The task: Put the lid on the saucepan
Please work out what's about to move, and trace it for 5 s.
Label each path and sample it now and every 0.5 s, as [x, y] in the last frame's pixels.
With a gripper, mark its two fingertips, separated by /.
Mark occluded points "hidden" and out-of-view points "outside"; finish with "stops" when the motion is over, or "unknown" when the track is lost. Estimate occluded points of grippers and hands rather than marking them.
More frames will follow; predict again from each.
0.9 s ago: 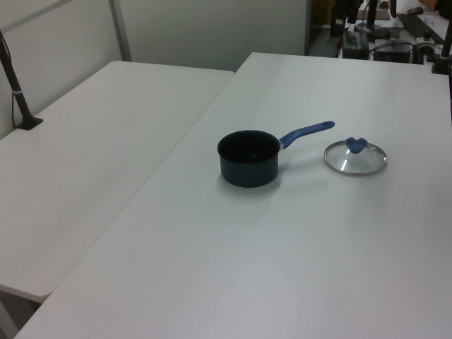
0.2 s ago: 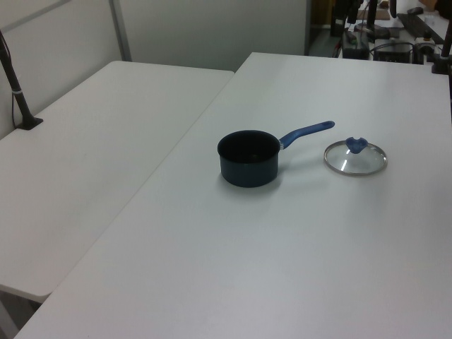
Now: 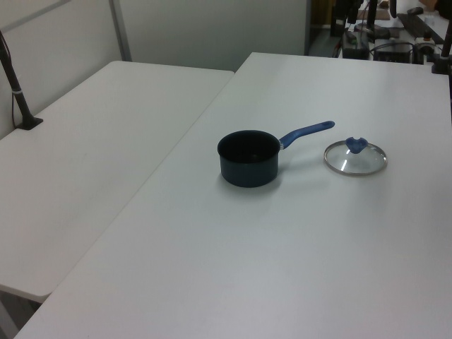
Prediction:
glass lid with blue knob: [356, 157] [356, 157] [356, 157] [356, 157] [356, 160] [356, 153] [351, 106] [326, 87] [292, 105] [265, 126] [248, 138]
gripper: [351, 24]/[339, 34] [357, 40]/[356, 55] [364, 98]/[365, 114] [364, 124]/[368, 140] [353, 145]/[356, 160] [355, 145]/[357, 156] [350, 92]/[351, 101] [331, 72]/[329, 80] [297, 91]/[286, 98] [268, 105]/[252, 109] [257, 128]/[240, 132]

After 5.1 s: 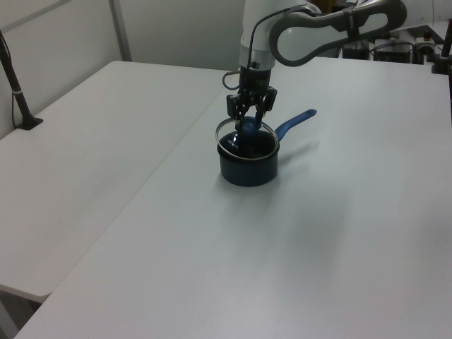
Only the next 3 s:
gripper: [256, 127]/[239, 131] [255, 131]/[239, 135] [257, 133]/[238, 137] [261, 129]/[235, 136] [282, 94]/[254, 101] [340, 31]/[317, 39] [353, 26]/[345, 36]

